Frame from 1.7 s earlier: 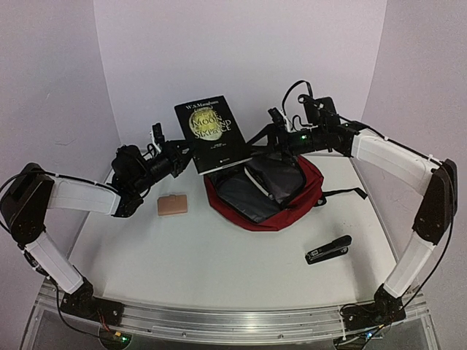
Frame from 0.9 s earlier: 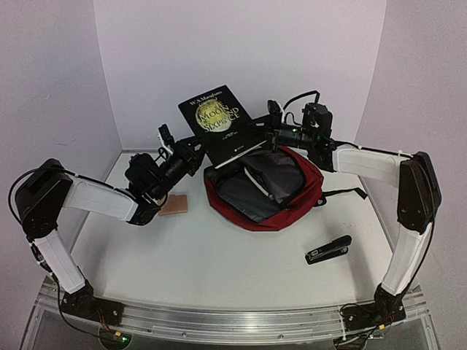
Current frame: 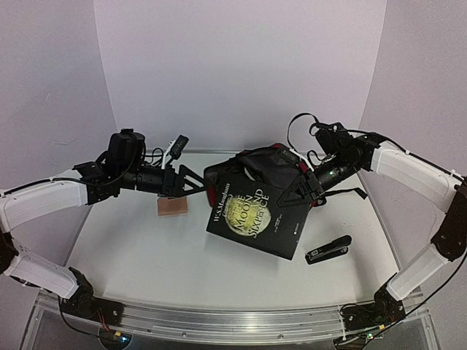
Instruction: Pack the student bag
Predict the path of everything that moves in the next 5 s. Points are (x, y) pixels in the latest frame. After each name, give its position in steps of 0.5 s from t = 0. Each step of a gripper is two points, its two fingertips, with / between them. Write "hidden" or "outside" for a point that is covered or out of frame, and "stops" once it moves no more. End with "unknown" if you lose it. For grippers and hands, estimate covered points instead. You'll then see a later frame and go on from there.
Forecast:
black hardcover book: (259, 216) (257, 218) (254, 221) (237, 214) (211, 201) (184, 188) (193, 191) (206, 193) (222, 195) (232, 192) (231, 183)
red backpack: (264, 188) (264, 188) (264, 188) (264, 188) (264, 188) (264, 188) (265, 190) (261, 192) (255, 196) (253, 196) (249, 195)
left gripper: (209, 185)/(207, 190) (215, 197)/(212, 201) (222, 209)/(218, 213) (212, 207)/(208, 211) (191, 197)/(188, 201) (170, 187)/(169, 192) (178, 190)/(176, 195) (189, 192)/(187, 197) (204, 195)/(202, 200) (216, 192)/(214, 197) (216, 182)/(214, 187)
right gripper: (277, 203)/(280, 205) (276, 205)/(279, 207) (275, 207)/(278, 209) (272, 201)/(275, 203) (267, 189)/(270, 192) (261, 177)/(266, 181) (262, 177)/(266, 179) (261, 175)/(264, 177) (259, 173)/(262, 175) (258, 171)/(261, 174) (259, 168)/(262, 170)

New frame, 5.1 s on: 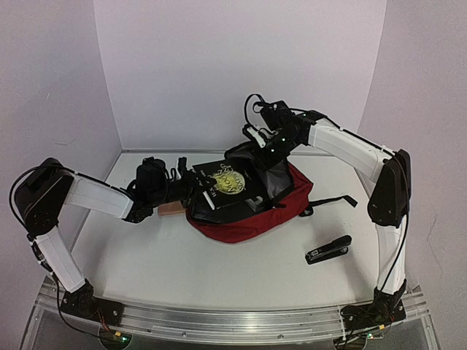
black hardcover book: (231, 182) (238, 186) (245, 189) (254, 181) (259, 184) (260, 185) (270, 185) (272, 185) (271, 187) stops
left gripper: (216, 181)/(214, 186) (225, 181)/(223, 186) (234, 182)/(232, 187) (239, 177)/(237, 182) (245, 174)/(241, 186) (242, 173)/(235, 189) (251, 175)/(246, 190) (237, 179)/(234, 185) (214, 184)/(211, 188) (203, 195)/(199, 202) (208, 203)/(203, 210)
right gripper: (259, 168)/(262, 170) (259, 168)/(262, 170) (258, 168)/(261, 170) (258, 168)/(261, 170) (258, 168)/(261, 170) (258, 168)/(261, 170) (259, 170)/(262, 172) (259, 175)/(262, 177) (261, 188)/(264, 190) (261, 187)/(263, 190) (257, 185)/(263, 188)

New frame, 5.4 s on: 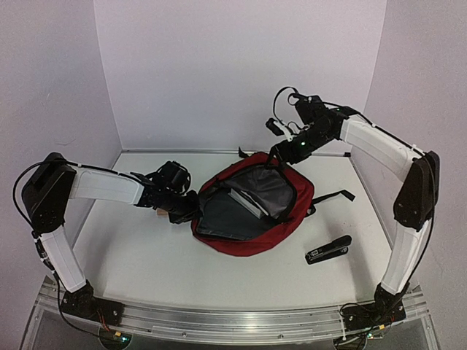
left gripper: (203, 209)/(200, 213) (203, 210)/(200, 213) (204, 214)/(201, 217) (205, 216)/(202, 219) (198, 196)/(195, 201) (198, 199)/(194, 204) (201, 208)/(198, 212) (211, 208)/(207, 213) (215, 196)/(210, 201) (219, 192)/(215, 196) (224, 192)/(221, 196)
right gripper: (266, 164)/(280, 168) (286, 184)/(291, 188) (272, 207)/(276, 210) (257, 226)/(261, 228) (245, 194)/(252, 195) (244, 211)/(250, 212) (245, 222)/(250, 224) (247, 193)/(250, 194) (245, 187)/(249, 189) stops

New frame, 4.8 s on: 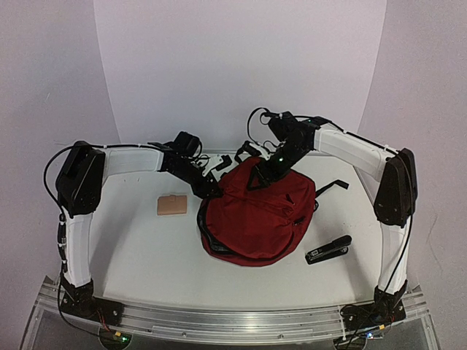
left gripper: (223, 192)/(220, 196) (225, 192)/(222, 195) (225, 190)/(222, 193) (225, 188)/(222, 190) (225, 184)/(222, 187) (227, 183)/(224, 187) (227, 185)/(224, 189) (221, 180)/(219, 183) (212, 174)/(210, 176) (207, 177)/(206, 179) (201, 186)/(199, 188)
right gripper: (247, 189)/(251, 190) (247, 189)/(251, 190) (247, 189)/(251, 190) (247, 189)/(251, 190) (247, 190)/(250, 191) (247, 190)/(250, 191) (247, 190)/(250, 191) (246, 189)/(249, 191) (244, 186)/(248, 188) (234, 181)/(240, 182) (230, 187)/(234, 189)

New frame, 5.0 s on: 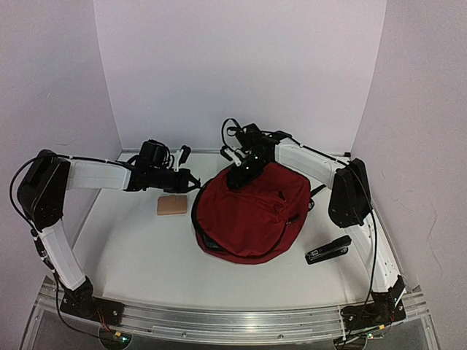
red backpack: (251, 210) (252, 209) (258, 208) (261, 208) (261, 209) (255, 207) (244, 204) stops
left gripper: (201, 184)/(199, 187) (201, 201)/(199, 203) (202, 221)/(201, 223) (211, 233)/(209, 235) (215, 242)/(213, 244) (223, 250)/(222, 252) (231, 250)/(228, 254) (219, 235)/(215, 240) (200, 225)/(198, 230) (198, 227)/(196, 232) (204, 228)/(201, 233)
right gripper: (230, 187)/(233, 189) (232, 185)/(236, 187) (236, 183)/(240, 185) (251, 180)/(259, 182) (272, 187)/(281, 189) (272, 195)/(276, 197) (261, 189)/(267, 191) (254, 213)/(261, 214) (230, 248)/(236, 249) (226, 258)/(231, 261) (223, 255)/(228, 259)

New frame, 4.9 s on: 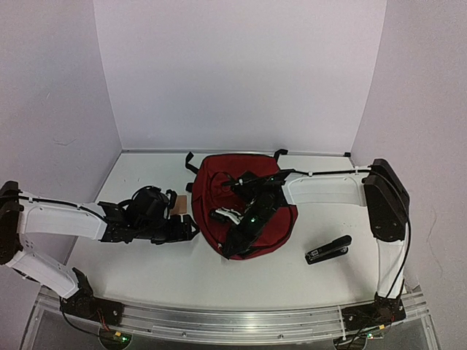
red backpack: (244, 205) (244, 205) (244, 205) (244, 205) (244, 205) (244, 205) (243, 205) (239, 203) (235, 202) (232, 201) (231, 201)
left gripper: (200, 228)/(197, 233) (215, 227)/(212, 233) (217, 225)/(214, 229) (216, 224)/(214, 227) (215, 223)/(213, 227) (213, 224)/(211, 228) (212, 221)/(210, 225) (206, 215)/(204, 218) (200, 208)/(198, 212) (194, 202)/(192, 206) (190, 205)/(186, 210)
right gripper: (223, 254)/(228, 259) (223, 256)/(228, 260) (223, 255)/(228, 260) (222, 258)/(226, 262) (222, 259)/(225, 263) (221, 262)/(224, 265) (223, 258)/(227, 261) (235, 253)/(238, 256) (247, 248)/(250, 251) (255, 244)/(258, 247) (242, 240)/(246, 243)

